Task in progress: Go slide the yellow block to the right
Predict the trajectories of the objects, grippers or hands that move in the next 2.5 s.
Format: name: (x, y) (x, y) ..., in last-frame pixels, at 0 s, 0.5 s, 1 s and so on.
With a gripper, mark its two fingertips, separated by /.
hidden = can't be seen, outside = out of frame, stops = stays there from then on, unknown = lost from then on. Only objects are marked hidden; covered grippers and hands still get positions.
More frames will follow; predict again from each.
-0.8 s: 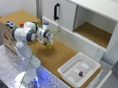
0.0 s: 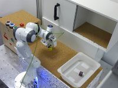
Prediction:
yellow block: (51, 49) (51, 49) (51, 50) (52, 51) (53, 52) (54, 52)
gripper: (51, 45)/(51, 45) (51, 46)/(51, 46) (50, 47)/(50, 47) (50, 48)/(50, 48) (52, 48)/(52, 48) (54, 48)/(50, 45)

